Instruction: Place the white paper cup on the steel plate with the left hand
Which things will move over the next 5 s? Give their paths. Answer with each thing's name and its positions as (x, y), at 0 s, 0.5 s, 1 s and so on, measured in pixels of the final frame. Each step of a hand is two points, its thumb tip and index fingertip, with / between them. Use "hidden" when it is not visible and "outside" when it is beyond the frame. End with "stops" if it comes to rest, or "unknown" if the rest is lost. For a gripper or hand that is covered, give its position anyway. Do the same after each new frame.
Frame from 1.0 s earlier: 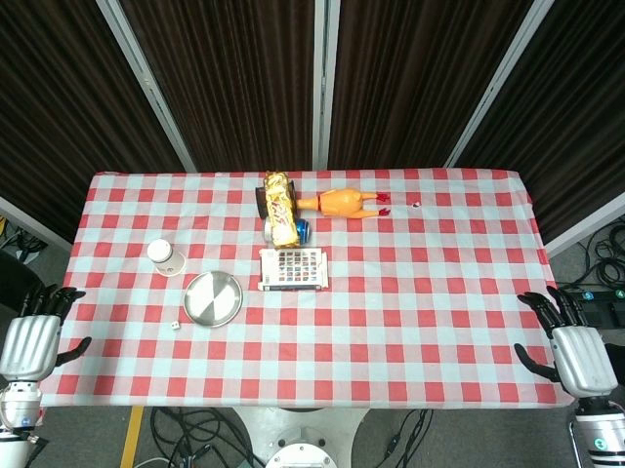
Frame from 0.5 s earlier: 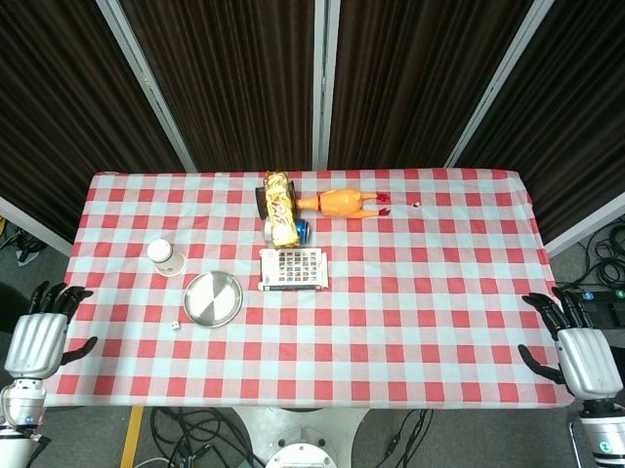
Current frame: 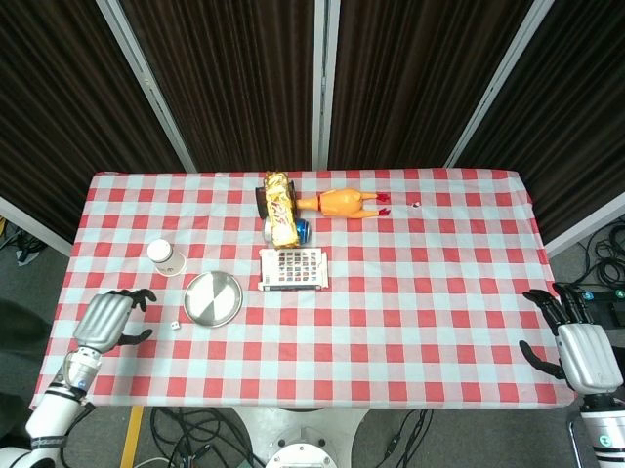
small white die: (176, 325) (176, 325) (176, 325) (177, 324) (204, 301) (208, 296) (209, 294) (209, 294) (209, 294) (209, 294) hidden
white paper cup: (166, 257) (166, 257) (166, 257) (166, 257) (166, 257) (166, 257) (166, 257) (168, 254) (170, 253) (180, 253) (206, 282)
left robot hand: (151, 331)/(155, 299) (186, 333)/(188, 310) (178, 335)/(178, 317) (180, 329)/(178, 319) (204, 308)/(204, 295) (194, 295)/(195, 273) (156, 279)/(147, 249) (160, 264)/(148, 236) (169, 259)/(158, 234) (179, 258)/(168, 234) (203, 291)/(199, 264)

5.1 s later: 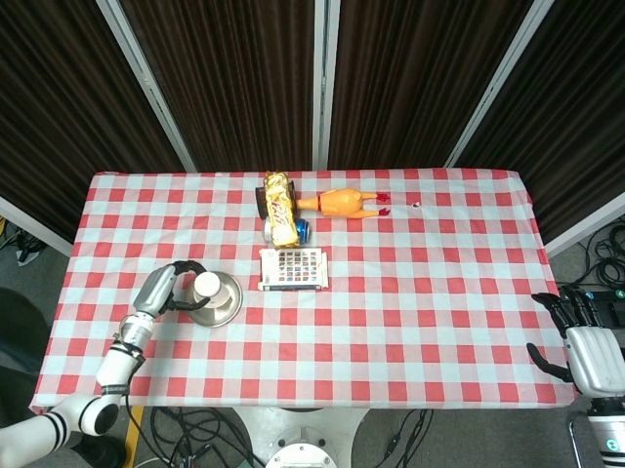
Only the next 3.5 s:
white paper cup: (212, 290) (206, 287) (211, 294) (206, 292) (197, 285) (201, 288) (209, 296) (211, 300)
left robot hand: (209, 299)/(206, 272) (204, 297)/(200, 270) (210, 304)/(206, 277) (205, 304)/(200, 278) (195, 294)/(188, 269) (198, 297)/(193, 272) (208, 306)/(203, 279) (211, 313)/(206, 286)

